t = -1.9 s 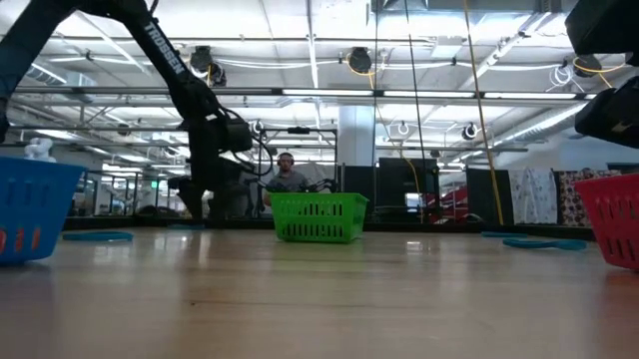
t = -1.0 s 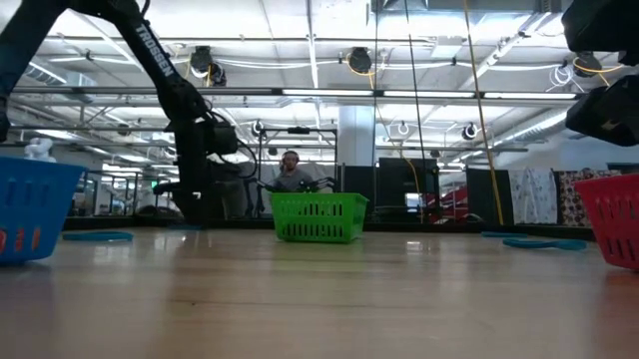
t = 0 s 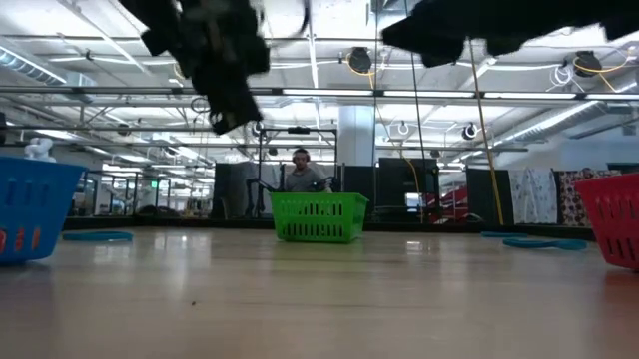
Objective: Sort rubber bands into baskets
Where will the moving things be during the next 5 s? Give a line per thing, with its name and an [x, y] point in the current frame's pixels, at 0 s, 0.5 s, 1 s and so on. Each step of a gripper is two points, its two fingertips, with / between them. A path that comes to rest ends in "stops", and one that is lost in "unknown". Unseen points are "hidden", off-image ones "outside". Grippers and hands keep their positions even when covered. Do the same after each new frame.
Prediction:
teal rubber band: [230, 66] [284, 36] [298, 39] [324, 46] [326, 65] [388, 78] [543, 81] hidden hidden hidden hidden
blue plastic basket: [30, 209] [30, 209] [30, 209] [30, 209] [30, 209] [30, 209] [30, 209] [30, 209] [24, 208] [15, 207] [10, 206]
robot's left gripper: [257, 123]/[257, 123] outside outside outside [334, 41]/[333, 37] [319, 101]/[312, 85] [240, 176]/[230, 170] [115, 213]/[95, 216] [17, 210]/outside outside outside
robot's right gripper: [414, 25]/[386, 41] [337, 24]/[329, 34] [327, 15]/[316, 32] [331, 41]/[320, 54] [324, 55]/[324, 55] [345, 66]/[345, 66] [485, 83]/[485, 83] outside outside outside outside

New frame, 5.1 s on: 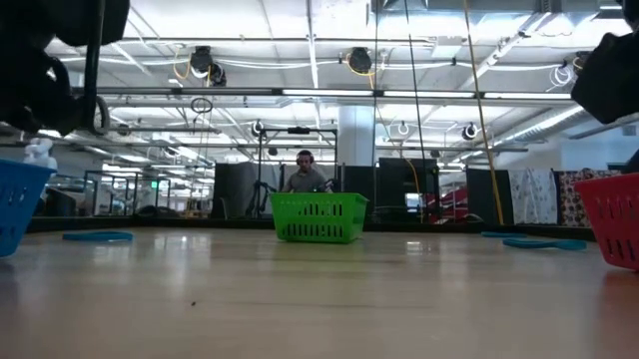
teal rubber band: [98, 236] [98, 236] [98, 236] [98, 236] [108, 232] [120, 227] [133, 222] [245, 112] [296, 82] [299, 80] [291, 78]
robot's left gripper: outside outside [81, 146]/[71, 142] [141, 175]/[136, 179] [108, 220]/[99, 228] [109, 232]/[101, 240] [142, 215]/[142, 215] [278, 86]/[278, 86] [306, 81]/[306, 81] [306, 71]/[306, 71] [307, 78]/[307, 78]
robot's right gripper: outside outside outside [523, 147]/[509, 146] [541, 161]/[525, 161] [538, 160]/[522, 160] [501, 144]/[488, 144] [367, 41]/[367, 46] [320, 61]/[325, 63] [326, 83]/[326, 81] [311, 50]/[311, 52]

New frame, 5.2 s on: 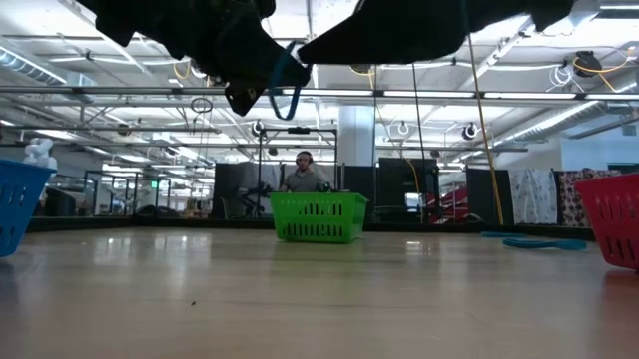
teal rubber band: [287, 81] [316, 84] [595, 84] hidden hidden hidden hidden hidden hidden hidden hidden
teal rubber band: [544, 243] [544, 243] [544, 243] [544, 243] [544, 243] [544, 243] [544, 243] [541, 243] [533, 242] [518, 242] [513, 241]
robot's left gripper: [307, 78]/[307, 77] [294, 106]/[292, 95] [244, 162]/[240, 154] [245, 165]/[242, 158] [245, 165]/[243, 158] [255, 158]/[253, 151] [265, 148]/[261, 142] [256, 151]/[248, 146] [258, 143]/[249, 140] stops
robot's right gripper: [304, 60]/[304, 61] [301, 62]/[301, 62] [570, 97]/[570, 97] outside outside [535, 145]/[529, 149] [478, 198]/[478, 198] [521, 230]/[521, 230] [512, 245]/[512, 245] [477, 180]/[477, 180] [521, 215]/[520, 216]

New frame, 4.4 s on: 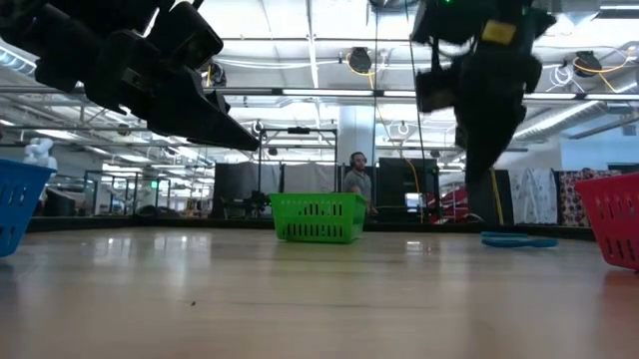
teal rubber band: [519, 242] [514, 241] [509, 240] [506, 226] hidden hidden hidden hidden hidden hidden hidden
green plastic basket: [318, 216] [318, 216] [318, 216] [318, 216] [318, 216] [318, 216] [318, 216] [318, 216] [318, 216] [318, 216] [337, 217]
robot's left gripper: [257, 145]/[248, 142] [254, 144]/[245, 139] [253, 158]/[244, 154] [254, 158]/[245, 154] [249, 158]/[240, 153] [246, 157]/[236, 151] [234, 184]/[228, 185] [239, 171]/[240, 175] [252, 174]/[256, 177] [275, 188]/[278, 190] [276, 197]/[278, 198]
robot's right gripper: [472, 189]/[472, 189] [517, 208]/[516, 209] [540, 250]/[533, 248] [521, 213]/[521, 213] [615, 46]/[615, 46] outside outside outside [497, 147]/[492, 148] [499, 204]/[498, 203] [492, 227]/[494, 226]

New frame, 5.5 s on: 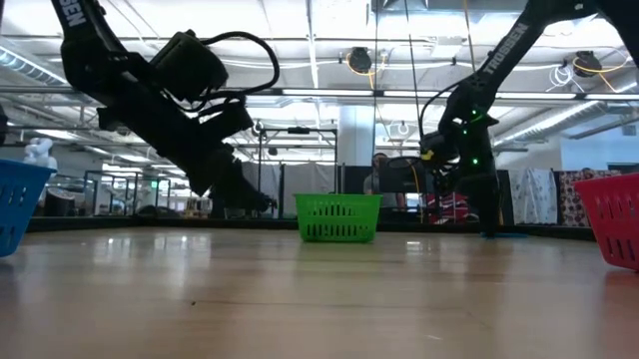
teal rubber band: [504, 234] [491, 224] [487, 177] [583, 154] hidden hidden hidden hidden hidden hidden hidden
robot's left gripper: [264, 206]/[266, 209] [262, 204]/[264, 209] [273, 185]/[278, 188] [300, 164]/[305, 162] [301, 165]/[306, 163] [301, 168]/[306, 165] [299, 172]/[304, 170] [283, 192]/[286, 191] [242, 194]/[243, 195] [224, 165]/[227, 163] [234, 157]/[238, 158]
robot's right gripper: [492, 235]/[493, 235] [487, 216]/[487, 216] [478, 160]/[478, 160] [570, 110]/[570, 110] outside outside outside [472, 109]/[464, 116] [373, 139]/[374, 141] [346, 195]/[347, 197] [335, 212]/[337, 214]

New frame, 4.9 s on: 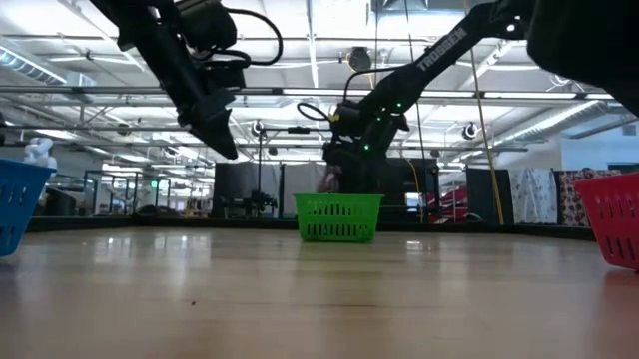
teal rubber band: hidden hidden hidden [359, 146] [456, 116] [618, 68] hidden hidden hidden hidden hidden
robot's left gripper: [232, 159]/[236, 160] [235, 157]/[238, 158] [222, 174]/[224, 176] [222, 174]/[224, 176] [239, 172]/[240, 171] [259, 140]/[256, 132] [241, 107]/[231, 94] [241, 114]/[232, 103] [243, 85]/[234, 73] [245, 41]/[242, 33] [194, 59]/[190, 53]
robot's right gripper: [336, 211]/[339, 213] [343, 232]/[346, 233] [354, 238]/[354, 238] [352, 179]/[352, 179] [410, 114]/[410, 114] outside outside outside outside [462, 58]/[450, 68] [461, 55]/[454, 61]

